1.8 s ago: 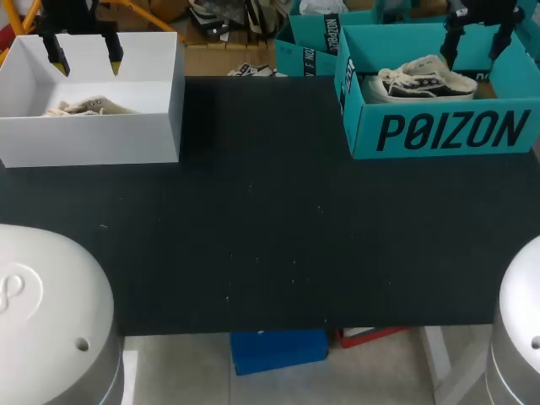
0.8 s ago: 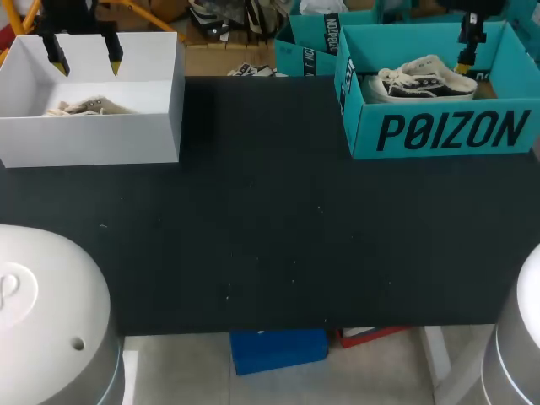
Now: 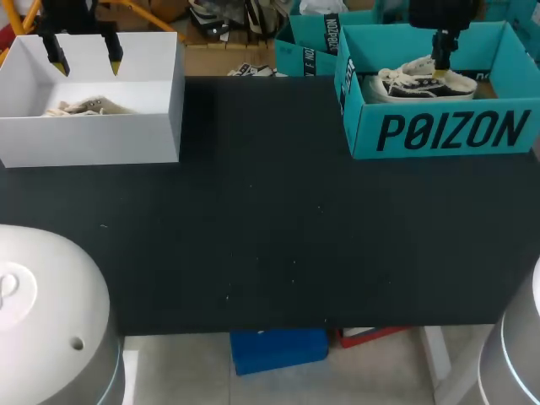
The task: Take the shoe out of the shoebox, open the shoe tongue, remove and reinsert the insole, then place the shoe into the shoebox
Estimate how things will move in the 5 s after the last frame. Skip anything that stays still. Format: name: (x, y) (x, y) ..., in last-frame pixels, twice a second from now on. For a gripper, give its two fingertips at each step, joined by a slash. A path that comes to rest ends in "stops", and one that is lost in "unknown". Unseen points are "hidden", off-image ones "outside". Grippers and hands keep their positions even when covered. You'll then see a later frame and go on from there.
black and white canvas shoe: (422, 85) (422, 85) (422, 85) (422, 85) (422, 85) (423, 77) (429, 63) (438, 49) (421, 45) (367, 56) (316, 85)
robot's right gripper: (435, 76)/(434, 61) (437, 84)/(435, 71) (430, 90)/(429, 80) (428, 99)/(427, 90) (422, 104)/(422, 102) (423, 87)/(423, 87) (433, 71)/(433, 71) (450, 54)/(450, 53) (433, 45)/(433, 44) (361, 61)/(361, 60) (316, 97)/(316, 97)

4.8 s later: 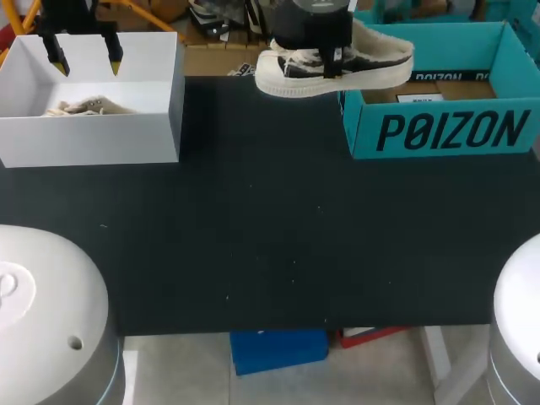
black and white canvas shoe: (335, 62) (289, 119) (257, 165) (251, 192) (250, 193) stops
robot's right gripper: (334, 77)/(334, 77) (291, 133)/(291, 133) (261, 177)/(261, 177) (255, 203)/(255, 202) (251, 210)/(251, 207) (251, 207)/(251, 177) (260, 178)/(257, 142) (279, 179)/(275, 142) (281, 179)/(277, 143) (289, 183)/(288, 146) (301, 192)/(298, 156)

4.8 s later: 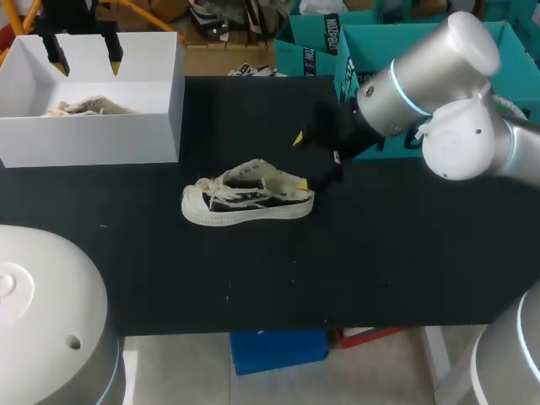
robot's left gripper: (69, 72)/(113, 72) (69, 72)/(113, 72) (69, 72)/(113, 72) (69, 72)/(113, 72) (69, 72)/(113, 72) (69, 72)/(113, 72) (69, 72)/(113, 72) (74, 69)/(117, 67) (133, 104)/(179, 98) (192, 145)/(239, 144) (218, 169)/(261, 176)
robot's right gripper: (298, 188)/(295, 152) (303, 200)/(299, 166) (300, 207)/(297, 174) (296, 208)/(292, 176) (291, 211)/(287, 180) (287, 215)/(284, 185) (284, 217)/(282, 190) stops

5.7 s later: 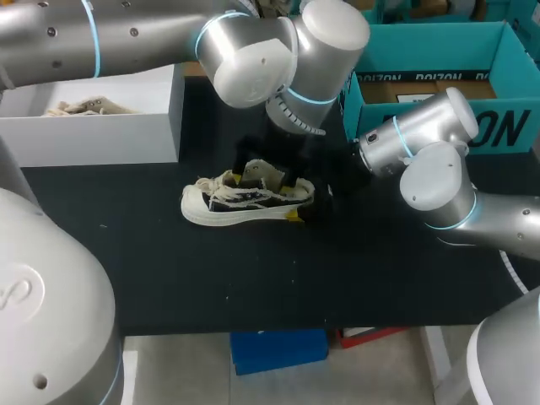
robot's left gripper: (239, 180)/(275, 190) (239, 184)/(264, 193) (253, 183)/(254, 183) (252, 168)/(253, 168) (233, 161)/(234, 161) (211, 166)/(212, 166) (200, 179)/(201, 179) (192, 183)/(213, 182) (194, 153)/(221, 156) (208, 162)/(209, 163) (221, 166)/(221, 166)

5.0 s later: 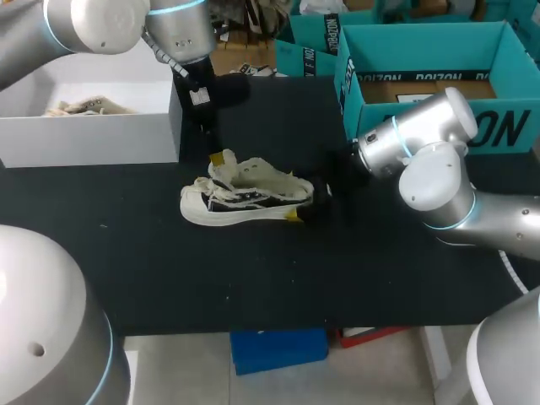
robot's left gripper: (221, 166)/(221, 166) (222, 164)/(222, 164) (255, 180)/(255, 180) (259, 187)/(259, 187) (259, 187)/(259, 187) (259, 186)/(259, 186) (260, 186)/(260, 186) (258, 201)/(258, 201) (257, 213)/(257, 213) stops

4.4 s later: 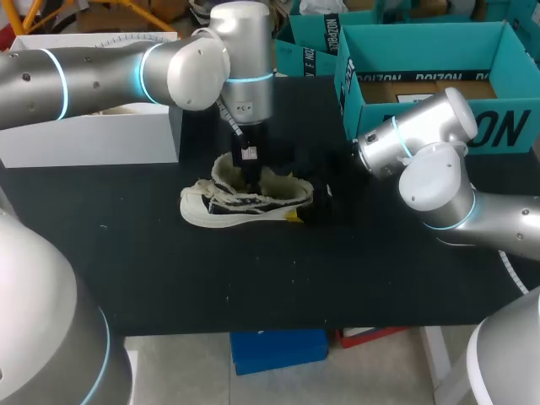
robot's left gripper: (257, 215)/(257, 215) (256, 216)/(256, 216) (256, 211)/(256, 218) (255, 208)/(255, 219) (250, 206)/(251, 219) (247, 205)/(249, 216) (246, 203)/(248, 213) (248, 211)/(248, 212) (250, 211)/(250, 212) (251, 207)/(251, 208) (249, 202)/(248, 202)

